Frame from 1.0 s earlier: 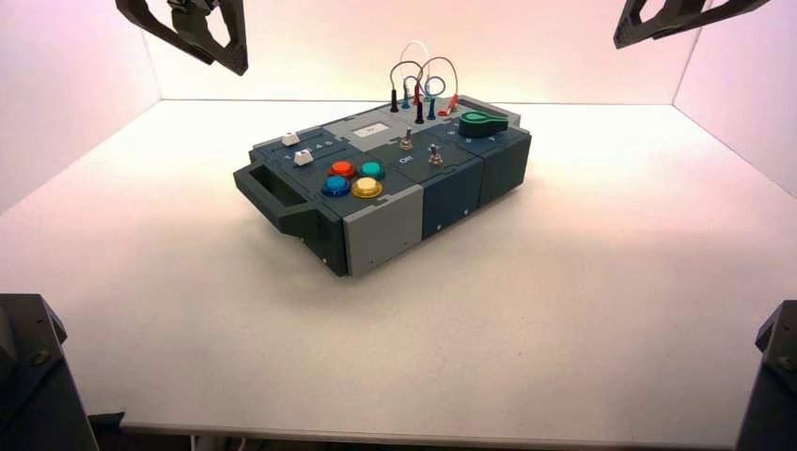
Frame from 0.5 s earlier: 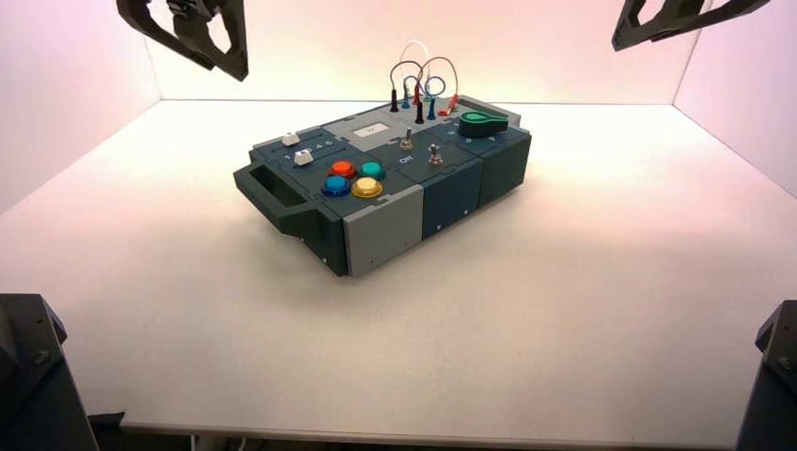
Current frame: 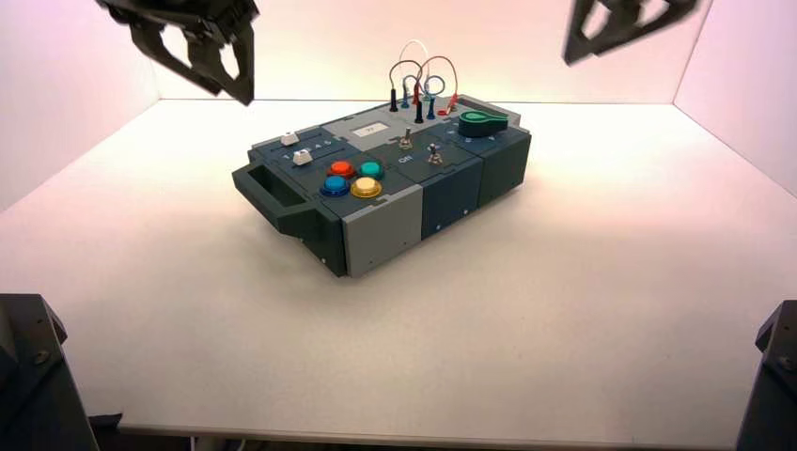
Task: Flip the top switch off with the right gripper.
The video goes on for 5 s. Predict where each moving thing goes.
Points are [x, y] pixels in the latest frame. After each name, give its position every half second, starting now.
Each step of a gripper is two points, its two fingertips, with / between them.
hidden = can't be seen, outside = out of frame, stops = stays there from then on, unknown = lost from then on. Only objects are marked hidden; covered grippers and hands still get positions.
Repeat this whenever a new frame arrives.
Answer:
robot's left gripper: [191, 76]/[259, 103] [205, 132]/[279, 147] [208, 153]/[280, 165] [212, 173]/[281, 186] [216, 177]/[285, 189] [216, 176]/[285, 188] [218, 174]/[287, 186] stops
robot's right gripper: [556, 50]/[629, 34] [497, 72]/[523, 62] [449, 96]/[458, 91] [428, 108]/[435, 104] [406, 111]/[410, 108] [412, 111]/[413, 111] [418, 117]/[419, 117] [415, 120]/[416, 120] [413, 123]/[413, 123] [412, 124]/[413, 124] [404, 127]/[404, 127]

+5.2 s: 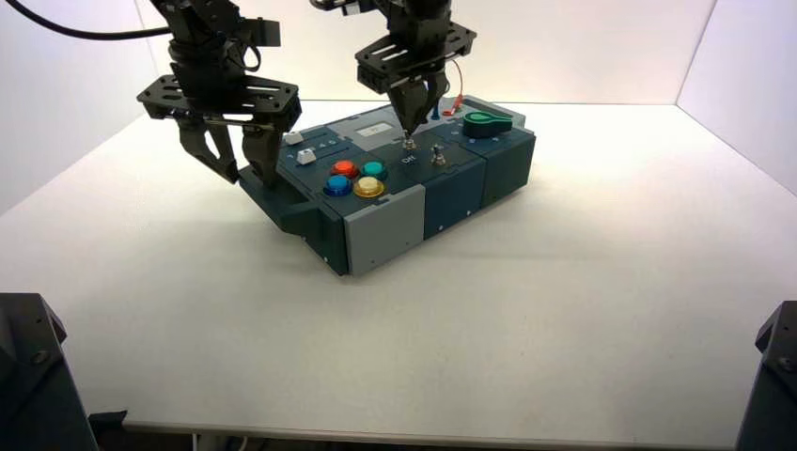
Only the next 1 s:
robot's left gripper: [222, 173]/[291, 185] [224, 158]/[292, 171] [230, 124]/[298, 137]
robot's right gripper: [406, 123]/[406, 123] [424, 69]/[441, 61] [432, 56]/[497, 29]

